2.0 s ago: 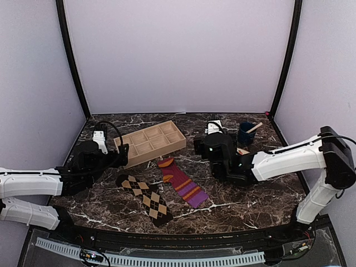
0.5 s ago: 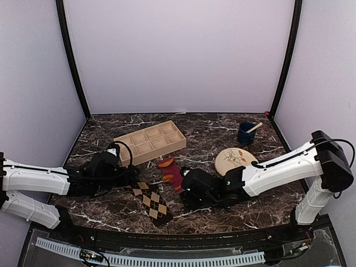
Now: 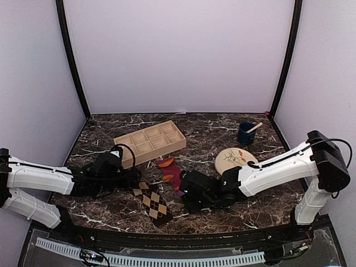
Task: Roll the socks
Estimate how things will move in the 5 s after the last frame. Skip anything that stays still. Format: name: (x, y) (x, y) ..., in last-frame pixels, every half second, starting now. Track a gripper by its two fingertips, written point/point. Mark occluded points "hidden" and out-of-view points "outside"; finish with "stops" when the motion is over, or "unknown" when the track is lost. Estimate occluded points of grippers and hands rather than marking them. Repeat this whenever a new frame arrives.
maroon and purple striped sock: (182, 183) (181, 184) (181, 185) (181, 186) (182, 187) (184, 189) stops
robot's left gripper: (123, 175)/(141, 174) (124, 175)/(142, 173) (124, 175)/(143, 173) (125, 175)/(143, 173) (142, 169)/(159, 171) (160, 172)/(175, 179) (163, 170)/(177, 179) (165, 170)/(174, 176) (167, 158)/(177, 165) (158, 149)/(170, 155) (154, 151)/(166, 156)
robot's right gripper: (184, 202)/(197, 194) (186, 206)/(197, 199) (189, 206)/(197, 202) (193, 205)/(193, 205) (197, 208)/(197, 208) (197, 206)/(197, 206) (199, 208)/(199, 208) (201, 209)/(201, 209) (204, 211)/(204, 211) (207, 215)/(207, 215) (203, 209)/(203, 209)

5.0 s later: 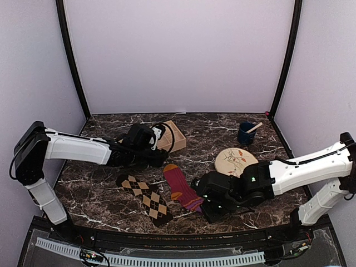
maroon and purple striped sock: (184, 191) (180, 186) (179, 184) (179, 183) stops
robot's left gripper: (155, 151)/(167, 156) (150, 162)/(161, 166) (148, 164)/(159, 167) (142, 166)/(154, 168) (139, 168)/(150, 169) (139, 168)/(150, 170) (139, 170)/(150, 171) (147, 168)/(158, 170) (165, 166)/(175, 169) (170, 167)/(178, 170) (169, 172)/(177, 174)
robot's right gripper: (204, 210)/(204, 210) (193, 191)/(193, 191) (188, 176)/(188, 176) (182, 170)/(182, 170) (177, 167)/(177, 167) (175, 166)/(175, 166) (170, 167)/(175, 162) (178, 169)/(187, 161) (194, 179)/(195, 179) (179, 180)/(179, 180) (173, 188)/(173, 188)

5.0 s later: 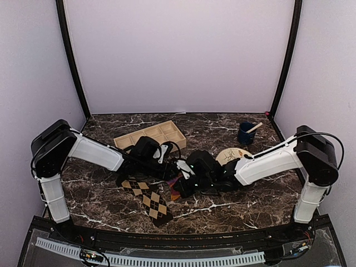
robot's left gripper: (170, 172)/(177, 174) (171, 171)/(178, 173) (171, 171)/(178, 172) (171, 171)/(177, 172) (171, 171)/(176, 171) (172, 169)/(178, 169) (172, 169)/(178, 169) (172, 169)/(178, 169) (174, 170)/(179, 171) (170, 163)/(178, 165) (163, 172)/(170, 174)
robot's right gripper: (173, 187)/(173, 187) (176, 194)/(176, 194) (177, 194)/(179, 193) (172, 187)/(173, 186) (173, 190)/(173, 190) (174, 193)/(174, 193) (174, 195)/(174, 195) (173, 198)/(175, 197) (175, 192)/(184, 189) (190, 188)/(198, 182) (191, 193)/(198, 185)

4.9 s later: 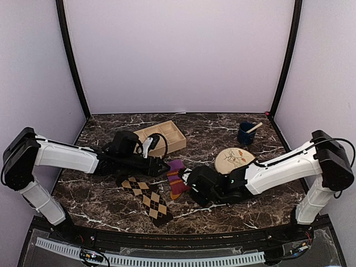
maroon and purple striped sock: (177, 179) (177, 179) (179, 178) (179, 178) (180, 180) (178, 182) (175, 185) (172, 187) (171, 189) (170, 191) (170, 192)
robot's left gripper: (162, 167)/(170, 169) (164, 187)/(171, 191) (169, 191)/(177, 196) (169, 195)/(178, 198) (174, 196)/(179, 197) (177, 197)/(177, 197) (173, 195)/(174, 195) (165, 203)/(166, 203) (163, 205)/(163, 205) stops
robot's right gripper: (191, 192)/(198, 183) (193, 190)/(200, 181) (194, 186)/(202, 177) (196, 183)/(204, 175) (196, 183)/(205, 174) (197, 181)/(206, 173) (198, 187)/(207, 177) (189, 204)/(196, 190) (181, 211)/(187, 194) (176, 209)/(179, 195) (176, 207)/(178, 196)

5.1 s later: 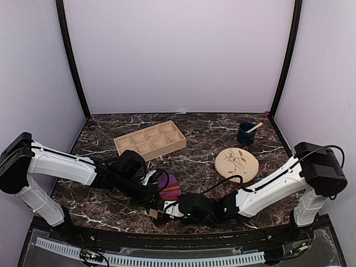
robot's left gripper: (163, 206)/(163, 206) (163, 207)/(163, 207) (157, 201)/(162, 200) (149, 201)/(156, 201) (151, 197)/(158, 200) (152, 197)/(159, 203) (155, 201)/(163, 211) (162, 195)/(170, 208) (162, 193)/(170, 205) (163, 197)/(167, 203) (166, 202)/(166, 202)
robot's right gripper: (176, 207)/(178, 197) (177, 203)/(178, 199) (178, 203)/(178, 203) (176, 198)/(176, 198) (173, 194)/(173, 194) (172, 193)/(172, 193) (172, 194)/(172, 194) (173, 195)/(173, 195) stops

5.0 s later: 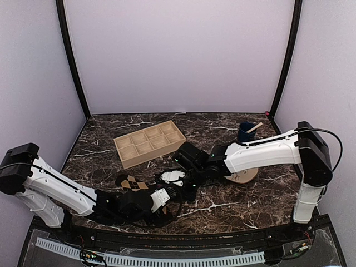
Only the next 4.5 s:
robot's left gripper: (166, 202)/(167, 203) (166, 200)/(166, 201) (166, 203)/(167, 204) (169, 201)/(169, 201) (169, 202)/(169, 202) (167, 199)/(167, 199) (167, 197)/(167, 197) (168, 196)/(169, 196) stops
robot's right gripper: (174, 197)/(175, 195) (176, 203)/(178, 196) (182, 201)/(185, 192) (186, 196)/(191, 188) (195, 194)/(200, 186) (191, 196)/(196, 186) (183, 201)/(187, 190) (177, 207)/(179, 198) (176, 204)/(177, 196) (176, 200)/(178, 192)

